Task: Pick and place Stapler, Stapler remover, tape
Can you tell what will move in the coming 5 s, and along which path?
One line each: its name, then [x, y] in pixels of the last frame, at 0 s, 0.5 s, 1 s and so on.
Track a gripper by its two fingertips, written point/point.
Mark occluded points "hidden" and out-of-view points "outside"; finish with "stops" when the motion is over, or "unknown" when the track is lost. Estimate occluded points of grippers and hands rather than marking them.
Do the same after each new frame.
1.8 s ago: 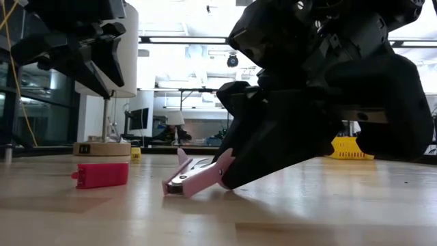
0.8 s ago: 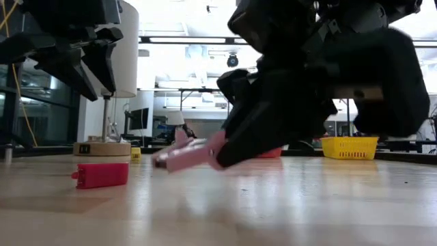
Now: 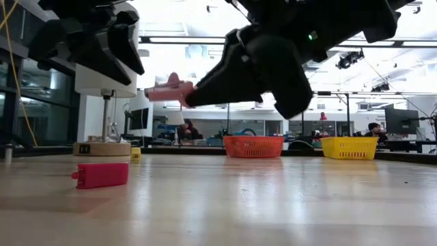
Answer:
pink staple remover: [171, 92] [166, 92] [161, 92] [150, 75] [153, 70] [156, 71] [151, 80] [130, 93] [12, 68] hidden hidden
robot's left gripper: [144, 72]/[131, 82] [160, 70]/[135, 89] [157, 70]/[128, 90] [160, 65]/[133, 86] [154, 71]/[145, 79] [153, 71]/[149, 76] [149, 77]/[144, 80] [127, 88]/[121, 91] [6, 61]/outside outside outside
robot's right gripper: [190, 102]/[190, 98] [181, 98]/[183, 98] [176, 99]/[178, 100] [164, 79]/[167, 81] [165, 82]/[168, 85] [166, 85]/[169, 87] [170, 84]/[178, 91] [210, 107]/[217, 108] [214, 111]/[218, 111] [211, 108]/[216, 108] [209, 107]/[216, 107]

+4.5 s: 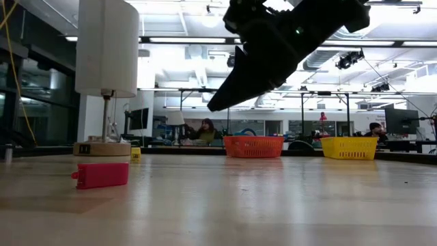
robot's left gripper: outside outside outside outside outside outside outside [41, 38]/outside [111, 65]/[87, 69] [101, 98]/[81, 106] [112, 106]/[98, 110]
robot's right gripper: [211, 108]/[216, 108] [209, 107]/[216, 107] [209, 107]/[216, 107] [209, 107]/[216, 107] [209, 107]/[216, 108] [210, 108]/[215, 108] [213, 109]/[213, 109] [215, 110]/[212, 110] [262, 151]/[255, 139] [286, 155]/[278, 146] [311, 126]/[300, 126]

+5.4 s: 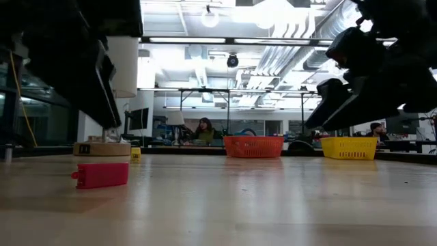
red mini stapler: [101, 175] [101, 175] [101, 175] [101, 175] [101, 175] [101, 175] [101, 175] [101, 175] [101, 173] [115, 168] [182, 139]
robot's left gripper: [117, 124]/[109, 126] [114, 144]/[113, 140] [125, 113]/[137, 92] [98, 123]/[117, 103] [77, 146]/[96, 137] [68, 175]/[86, 177] [75, 183]/[94, 186] [79, 191]/[102, 196] [86, 193]/[92, 195] [106, 190]/[109, 192] [185, 164]/[189, 166]
robot's right gripper: [322, 129]/[306, 127] [338, 145]/[317, 138] [360, 161]/[332, 152] [377, 173]/[343, 162] [385, 180]/[350, 168] [384, 177]/[349, 166] [384, 177]/[349, 166] [384, 177]/[349, 166] [384, 177]/[349, 166] [389, 175]/[350, 164] [378, 116]/[334, 114]

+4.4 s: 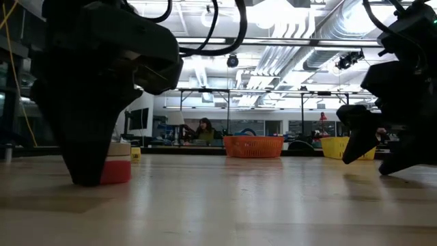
red mini stapler: [106, 172] [173, 143] [240, 114] [285, 91] [295, 78] [305, 64] [310, 57] [306, 64] [294, 96] [268, 82] [300, 85]
robot's left gripper: [100, 191]/[104, 193] [179, 167]/[182, 169] [246, 138]/[250, 139] [286, 94]/[290, 95] [295, 81]/[298, 82] [299, 74]/[303, 75] [299, 73]/[303, 75] [296, 71]/[305, 74] [283, 72]/[291, 81] [244, 72]/[248, 85] [217, 97]/[220, 110]
robot's right gripper: [385, 176]/[349, 165] [382, 124]/[337, 121] [355, 81]/[318, 82] [331, 75]/[303, 77] [330, 58]/[303, 61] [322, 56]/[307, 57] [316, 52]/[311, 53] [306, 62]/[302, 62] [293, 90]/[292, 89] [267, 80]/[268, 80] [292, 82]/[293, 81]

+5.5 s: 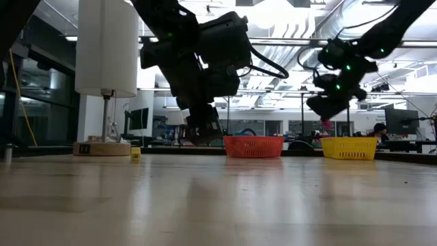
red mini stapler: [328, 124] [332, 134] hidden hidden hidden hidden hidden hidden hidden hidden hidden
robot's left gripper: [205, 114]/[207, 125] [203, 110]/[205, 121] [193, 104]/[195, 115] [189, 105]/[190, 116] [168, 105]/[169, 115] [135, 106]/[139, 115] [127, 111]/[140, 120] [136, 127]/[158, 136] [128, 135]/[153, 145] [120, 150]/[148, 154] [119, 153]/[146, 159]
robot's right gripper: [322, 119]/[324, 118] [328, 130]/[330, 129] [327, 132]/[332, 131] [325, 131]/[332, 130] [301, 120]/[306, 121] [281, 113]/[284, 115] [281, 115]/[283, 116] [281, 115]/[282, 116] [284, 118]/[285, 119] stops

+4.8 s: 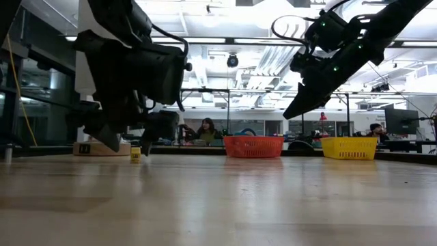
yellow mini stapler: [135, 154] [135, 154] [142, 154] [159, 154] [207, 135] [253, 103] [278, 87] [287, 82] [295, 77] [294, 80] [292, 89]
robot's left gripper: [119, 150]/[146, 155] [121, 161]/[148, 167] [132, 163]/[147, 167] [150, 160]/[155, 163] [191, 130]/[194, 134] [249, 100]/[252, 103] [267, 94]/[270, 97] [276, 90]/[279, 93] [285, 83]/[288, 86] stops
robot's right gripper: [283, 118]/[285, 119] [284, 118]/[285, 119] [285, 120]/[287, 121] [289, 122]/[288, 123] [297, 122]/[290, 123] [302, 94]/[294, 92] [294, 98]/[285, 92] [296, 86]/[285, 81] [294, 82]/[287, 79] [292, 81]/[289, 80] [291, 82]/[289, 81]

